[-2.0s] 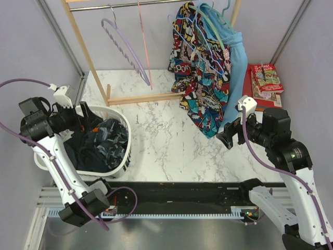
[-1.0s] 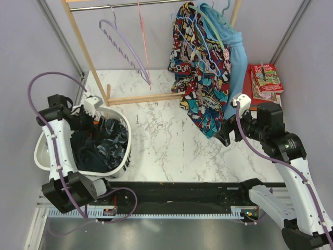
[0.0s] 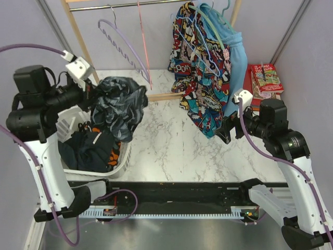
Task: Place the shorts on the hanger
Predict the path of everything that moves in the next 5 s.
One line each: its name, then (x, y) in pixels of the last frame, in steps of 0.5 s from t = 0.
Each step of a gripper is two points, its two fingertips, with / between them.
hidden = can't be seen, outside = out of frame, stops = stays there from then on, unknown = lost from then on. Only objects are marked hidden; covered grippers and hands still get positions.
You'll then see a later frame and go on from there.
dark leaf-print shorts: (119, 107) (162, 125) (189, 139) (156, 162) (149, 167) (152, 163) (167, 163) (180, 168) (180, 168) (180, 169) (173, 175)
robot's left gripper: (105, 90)/(105, 90) (149, 104)/(149, 104) (180, 115)/(180, 115) (141, 144)/(141, 157) (164, 135)/(163, 152) (172, 142)/(172, 142) (200, 154)/(198, 162) (175, 150)/(172, 165) (196, 143)/(194, 155) (185, 136)/(185, 136) (143, 180)/(143, 180)
robot's right gripper: (214, 131)/(229, 119) (214, 130)/(228, 118) (216, 128)/(231, 117) (212, 137)/(225, 126) (210, 139)/(222, 129) (213, 136)/(227, 127) (212, 132)/(226, 124) (210, 140)/(221, 131) (219, 135)/(234, 128) (218, 134)/(232, 128) (213, 136)/(223, 130)

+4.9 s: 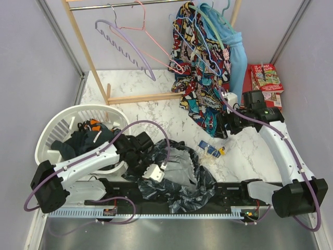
dark leaf-print shorts: (173, 175) (172, 175) (172, 174) (178, 165) (187, 151) (188, 150) (187, 150) (187, 150) (190, 143) (201, 107) (199, 128)
robot's left gripper: (144, 179)/(144, 179) (147, 175)/(147, 175) (146, 174)/(146, 174) (153, 159)/(153, 160) (180, 149)/(179, 165) (186, 154)/(191, 167) (187, 149)/(195, 159) (192, 147)/(196, 151) (192, 149)/(192, 149) (161, 107)/(161, 107) (153, 112)/(153, 112)
robot's right gripper: (214, 135)/(225, 129) (188, 141)/(194, 130) (169, 150)/(173, 139) (179, 121)/(179, 121) (195, 106)/(195, 106) (199, 103)/(199, 103) (199, 103)/(199, 103) (199, 102)/(199, 102) (210, 90)/(210, 90) (257, 61)/(257, 61) (242, 87)/(242, 87)

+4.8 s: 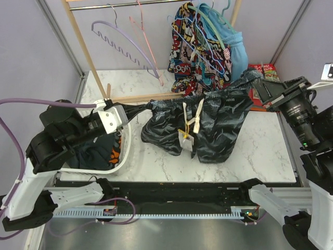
dark leaf-print shorts: (202, 121) (194, 142) (188, 155) stops
light blue wire hanger: (197, 42) (196, 42) (196, 42) (196, 43) (196, 43) (196, 43) (196, 42) (191, 39) (190, 37) (193, 36) (196, 44)
robot's left gripper: (148, 106)/(148, 106) (152, 118)/(152, 118) (159, 161)/(159, 161) (159, 151)/(158, 165) (148, 115)/(153, 135) (112, 96)/(126, 108) (113, 99)/(125, 111) stops
robot's right gripper: (253, 77)/(253, 77) (221, 101)/(221, 101) (210, 133)/(212, 134) (209, 134)/(223, 136) (215, 125)/(230, 112) (199, 56)/(212, 49) (199, 50)/(210, 45) (189, 53)/(199, 48) (193, 48)/(193, 48) (194, 44)/(194, 44) (196, 46)/(196, 46)

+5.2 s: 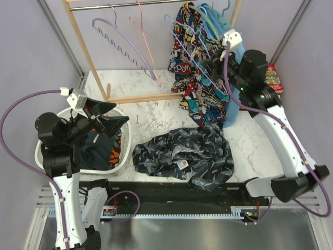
light blue wire hanger: (197, 49) (208, 110) (197, 137) (193, 149) (192, 152) (188, 155) (183, 157) (180, 155) (179, 154) (184, 150) (190, 130)
robot's left gripper: (116, 104)/(128, 115) (130, 128)/(136, 138) (154, 150)/(157, 160) (160, 152)/(164, 162) (163, 156)/(163, 157) (166, 153)/(166, 153) (166, 151)/(166, 153) (155, 155)/(155, 166) (158, 155)/(158, 167) (163, 158)/(163, 158) (166, 148)/(166, 148)
robot's right gripper: (203, 61)/(203, 61) (228, 126)/(228, 126) (222, 145)/(222, 145) (221, 145)/(221, 145) (222, 152)/(222, 152) (216, 153)/(216, 153) (207, 154)/(207, 154) (202, 153)/(202, 153) (198, 153)/(198, 153) (197, 149)/(197, 149) (211, 141)/(218, 125)

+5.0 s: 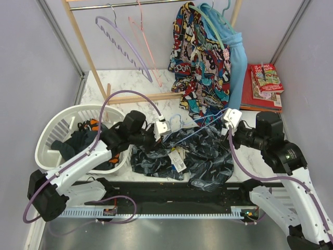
light blue wire hanger: (191, 129) (186, 119) (182, 118) (180, 117) (180, 117) (176, 121) (180, 134) (184, 134) (187, 133) stops
robot's left gripper: (165, 146)/(165, 146) (165, 141)/(165, 141) (163, 141)/(163, 141) (162, 140)/(162, 140) (161, 140)/(161, 140) (154, 142)/(154, 142) (149, 151)/(149, 151) (150, 149)/(150, 149) (160, 142)/(160, 142) stops
robot's right gripper: (213, 140)/(220, 126) (218, 148)/(223, 139) (205, 158)/(208, 147) (209, 146)/(211, 142) (212, 139)/(215, 134) (217, 131)/(217, 131) (218, 128)/(218, 128) (222, 125)/(222, 125) (217, 123)/(225, 116) (205, 126)/(210, 113) (190, 129)/(190, 129)

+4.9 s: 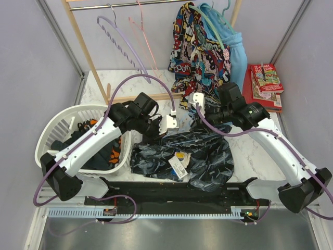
dark leaf-print shorts: (187, 157) (185, 160) (186, 152) (204, 130) (199, 103) (188, 74) (186, 69) (186, 65) (184, 65) (185, 70) (185, 72)
light blue wire hanger: (189, 132) (190, 135) (197, 121) (206, 89) (199, 63) (191, 35) (188, 28) (189, 26) (188, 25) (189, 32) (189, 34)
robot's left gripper: (161, 144)/(161, 144) (153, 138)/(153, 142) (150, 120)/(152, 135) (148, 110)/(154, 125) (147, 105)/(154, 120) (148, 105)/(155, 119) (145, 110)/(153, 125) (144, 113)/(152, 128) (145, 113)/(152, 128) (140, 111)/(149, 124) (109, 102)/(126, 111)
robot's right gripper: (190, 130)/(191, 127) (194, 129)/(194, 129) (201, 116)/(201, 116) (218, 88)/(218, 88) (205, 61)/(205, 61) (198, 31)/(198, 31) (191, 23)/(191, 23) (194, 17)/(194, 17) (192, 22)/(192, 22) (185, 28)/(200, 24) (209, 16)/(232, 7)

